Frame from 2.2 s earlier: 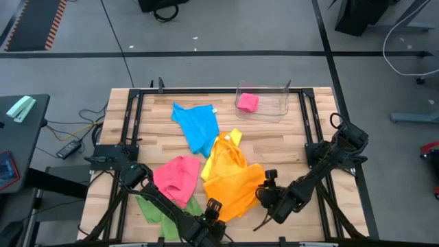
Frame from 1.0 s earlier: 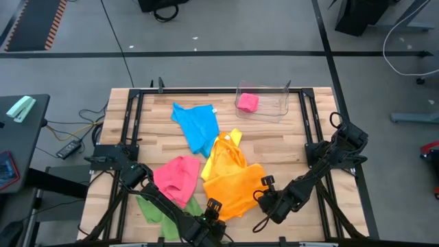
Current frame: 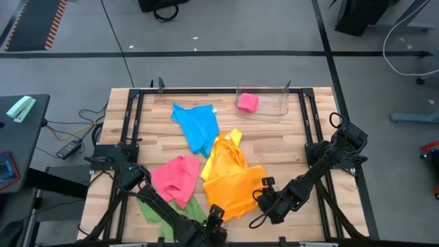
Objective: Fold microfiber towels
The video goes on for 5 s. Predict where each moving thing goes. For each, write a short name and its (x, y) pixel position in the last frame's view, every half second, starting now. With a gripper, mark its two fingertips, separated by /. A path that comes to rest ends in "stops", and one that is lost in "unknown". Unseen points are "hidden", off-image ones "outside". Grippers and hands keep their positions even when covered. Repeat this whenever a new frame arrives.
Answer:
robot's left gripper: (223, 220)/(220, 226) (220, 220)/(220, 220) (214, 221)/(214, 222) (214, 224)/(214, 225) (215, 218)/(210, 224) (212, 218)/(212, 219) (216, 219)/(216, 219) (215, 219)/(215, 219) (215, 219)/(215, 219) (214, 220)/(214, 220) (214, 222)/(214, 223)
robot's right gripper: (262, 206)/(261, 198) (262, 206)/(261, 198) (264, 207)/(262, 199) (264, 207)/(262, 200) (261, 208)/(260, 200) (257, 211)/(255, 203) (252, 214)/(249, 206) (248, 218)/(245, 210) (239, 220)/(237, 212) (235, 222)/(232, 215) (235, 222)/(232, 214)

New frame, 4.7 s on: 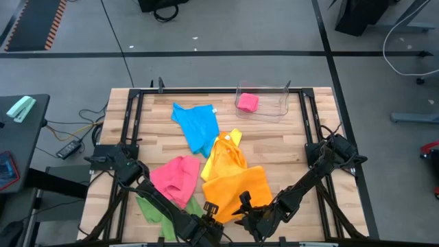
robot's left gripper: (213, 224)/(212, 225) (213, 224)/(213, 224) (211, 229)/(211, 230) (213, 216)/(212, 220) (213, 222)/(211, 230) (215, 221)/(214, 226) (218, 218)/(218, 218) (219, 214)/(218, 215) (220, 215)/(220, 215) (220, 215)/(220, 216) (206, 201)/(203, 209)
robot's right gripper: (235, 222)/(232, 214) (235, 222)/(232, 214) (235, 221)/(232, 213) (236, 220)/(233, 212) (236, 220)/(233, 212) (236, 220)/(233, 212) (236, 223)/(233, 215) (235, 225)/(232, 217) (231, 221)/(228, 214) (231, 213)/(231, 213) (235, 220)/(234, 219)

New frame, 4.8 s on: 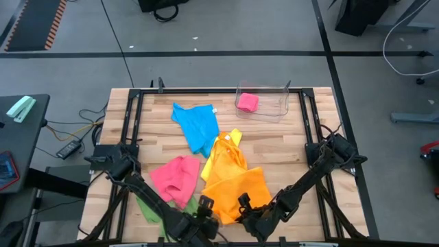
robot's left gripper: (212, 211)/(209, 219) (204, 196)/(202, 202) (205, 191)/(202, 195) (208, 192)/(206, 195) (201, 188)/(201, 188) (197, 182)/(197, 183) (196, 182)/(197, 184) (205, 196)/(205, 197) (213, 198)/(213, 201) (210, 199)/(210, 203) (206, 187)/(207, 194)
robot's right gripper: (235, 221)/(235, 220) (234, 219)/(234, 219) (234, 218)/(233, 218) (233, 218)/(233, 218) (232, 218)/(232, 218) (229, 210)/(228, 209) (230, 213)/(230, 212) (234, 222)/(231, 215) (246, 211)/(243, 204) (249, 208)/(247, 202) (249, 209)/(247, 203)

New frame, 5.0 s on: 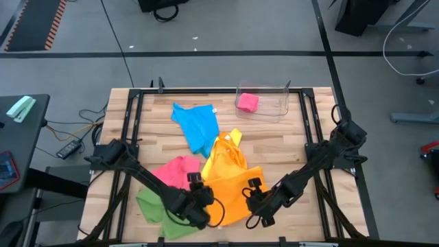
robot's left gripper: (206, 185)/(207, 193) (204, 175)/(205, 185) (198, 177)/(198, 184) (197, 178)/(198, 183) (201, 185)/(202, 193) (203, 188)/(204, 195) (203, 188)/(204, 195) (208, 191)/(208, 192) (216, 188)/(216, 189) (222, 177)/(222, 178) (229, 180)/(230, 181)
robot's right gripper: (249, 209)/(247, 203) (249, 211)/(247, 205) (250, 212)/(248, 206) (246, 210)/(245, 203) (246, 211)/(244, 204) (246, 211)/(244, 204) (246, 211)/(244, 204) (246, 211)/(244, 205) (238, 217)/(236, 211) (240, 220)/(238, 214) (244, 213)/(242, 207)

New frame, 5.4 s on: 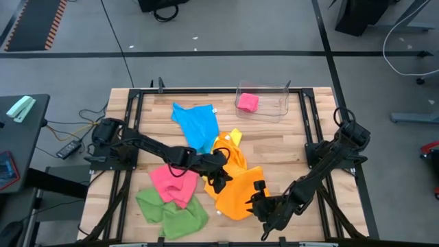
robot's left gripper: (232, 178)/(232, 179) (232, 178)/(233, 182) (231, 174)/(232, 185) (221, 191)/(220, 201) (216, 199)/(214, 207) (217, 200)/(211, 204) (221, 202)/(214, 200) (224, 207)/(218, 205) (224, 207)/(224, 207) (233, 206)/(233, 207) (241, 195)/(240, 195)

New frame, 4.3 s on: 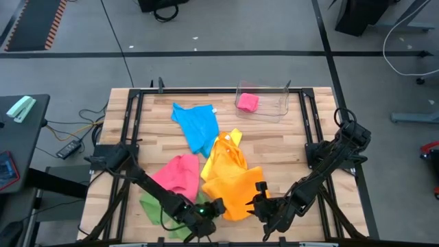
robot's left gripper: (228, 207)/(227, 207) (239, 198)/(238, 198) (242, 195)/(239, 196) (240, 196)/(239, 197) (239, 195)/(238, 196) (240, 196)/(239, 196) (240, 194)/(238, 195) (221, 190)/(219, 194) (217, 185)/(214, 190) (216, 185)/(215, 187) (224, 187)/(224, 187)
robot's right gripper: (247, 211)/(246, 205) (255, 210)/(254, 204) (247, 201)/(246, 195) (244, 202)/(244, 196) (245, 205)/(244, 194) (243, 203)/(243, 192) (243, 199)/(243, 197) (245, 200)/(245, 199) (245, 201)/(245, 200) (246, 203)/(246, 202) (244, 216)/(245, 215)

